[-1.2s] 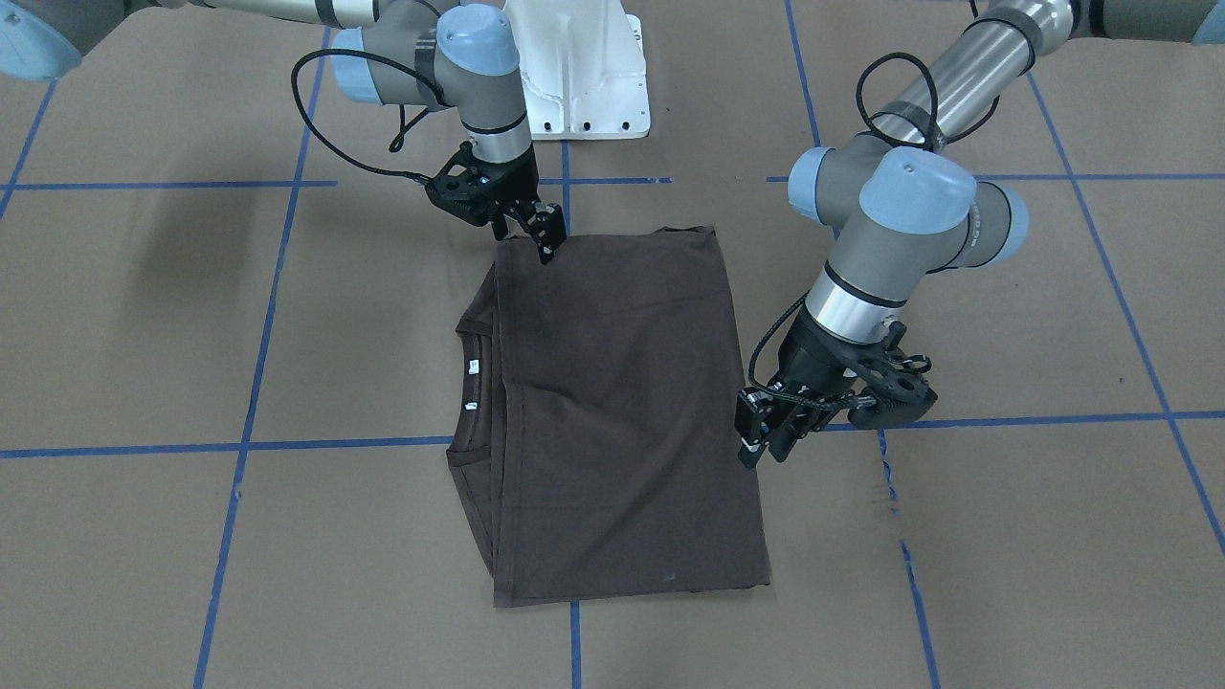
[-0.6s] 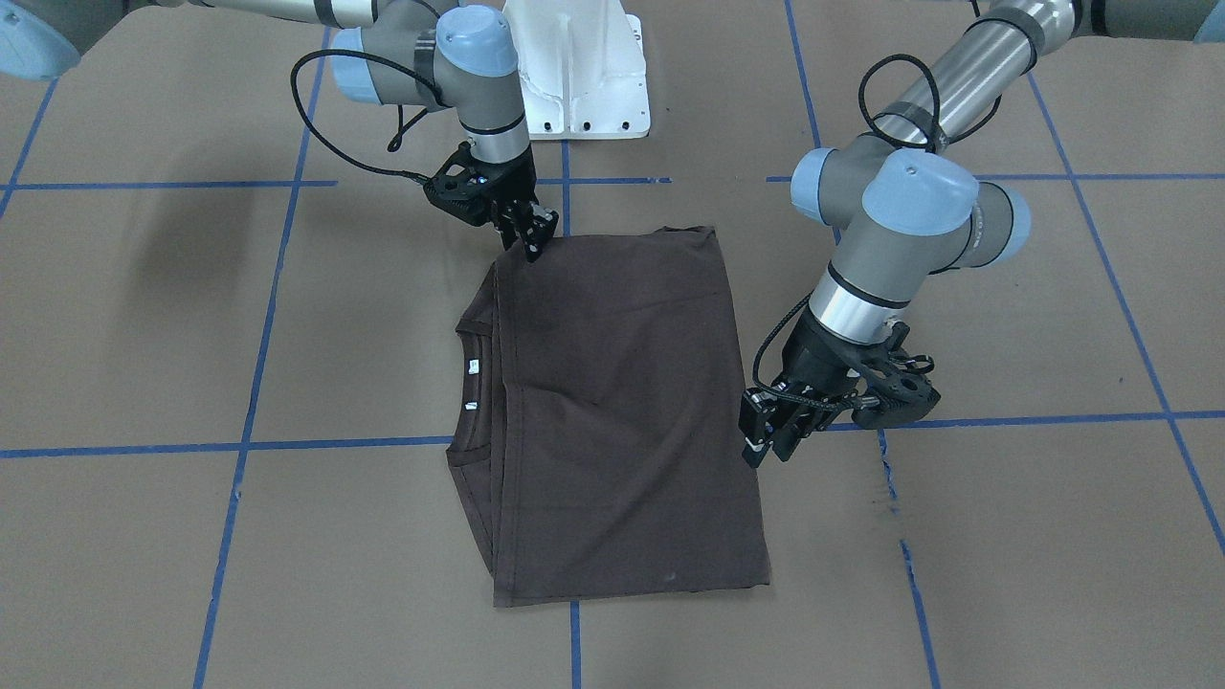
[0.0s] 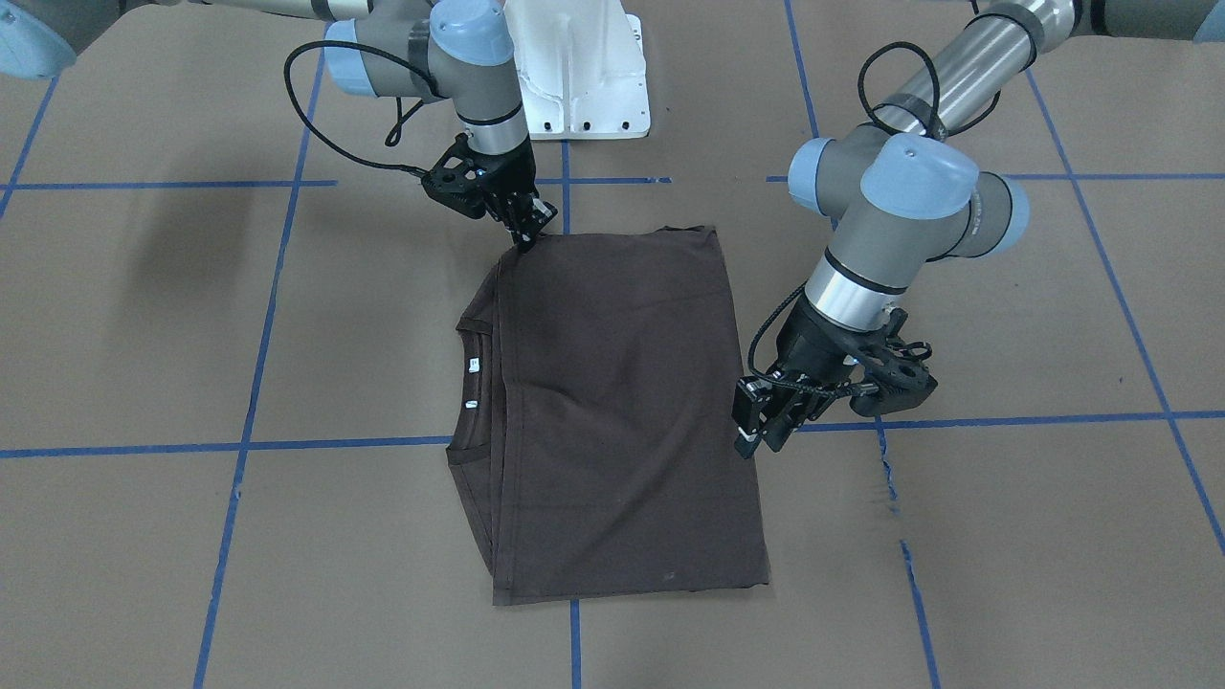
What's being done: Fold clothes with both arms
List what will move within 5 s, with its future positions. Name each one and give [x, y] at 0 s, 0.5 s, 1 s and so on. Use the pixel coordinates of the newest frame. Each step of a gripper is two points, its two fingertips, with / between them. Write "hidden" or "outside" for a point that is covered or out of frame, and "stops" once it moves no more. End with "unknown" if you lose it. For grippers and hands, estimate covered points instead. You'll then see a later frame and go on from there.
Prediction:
dark brown T-shirt: [611, 413] [592, 381] [578, 354] [577, 352] [576, 350] [574, 348] [567, 338] [560, 328] [553, 318] [551, 339] [549, 358]
robot's left gripper: [770, 448]/[743, 454] [740, 312]/[718, 317] [691, 210]/[672, 218] [685, 186]/[666, 197] [683, 183]/[668, 192] [678, 188]/[678, 189] [668, 155]/[668, 156] [660, 104]/[659, 104] [659, 215]/[658, 215] [688, 347]/[685, 347] [767, 458]/[723, 470]
robot's right gripper: [527, 250]/[524, 249] [500, 217]/[498, 216] [503, 189]/[501, 187] [504, 185]/[502, 184] [504, 185]/[501, 184] [499, 184]/[496, 183] [499, 171]/[496, 170] [481, 119]/[478, 118] [468, 218]/[465, 216] [475, 339]/[472, 337] [475, 501]/[440, 479]

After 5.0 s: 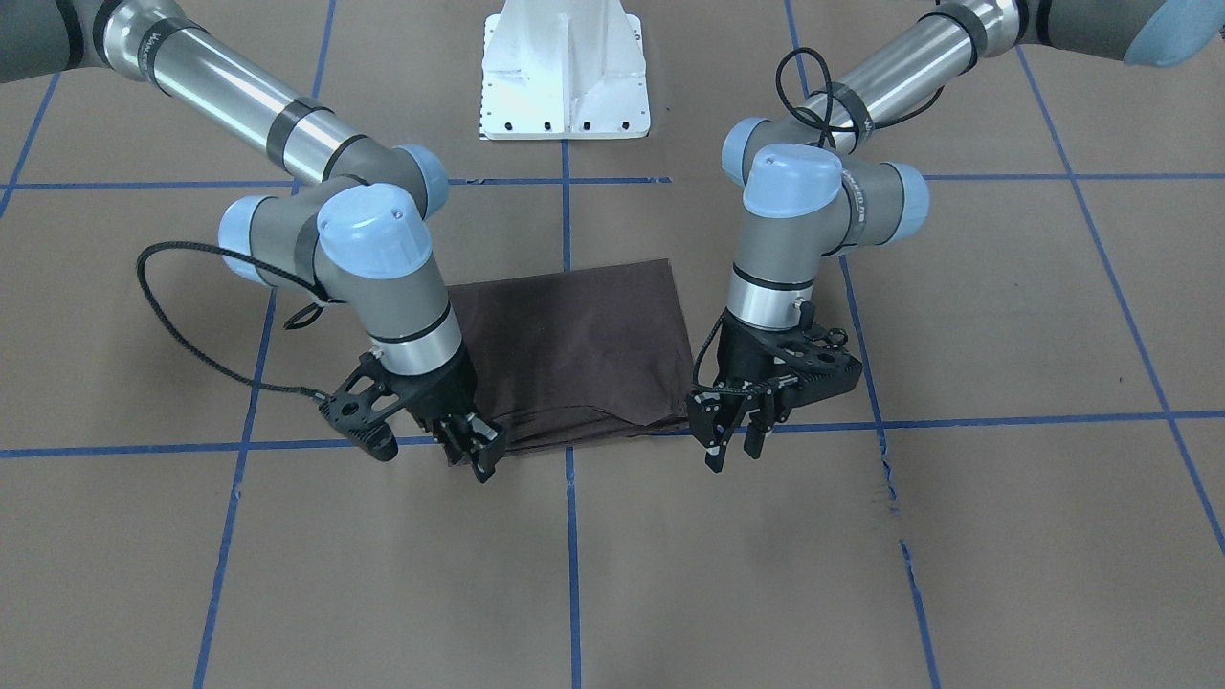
robot's left gripper: [762, 461]/[723, 473] [884, 404]/[815, 405] [1215, 417]/[1121, 400] outside outside outside outside outside outside outside/[1221, 246] outside/[1220, 242]
robot's right gripper: [480, 495]/[447, 475] [335, 519]/[274, 492] [3, 492]/outside outside outside outside outside outside outside outside outside

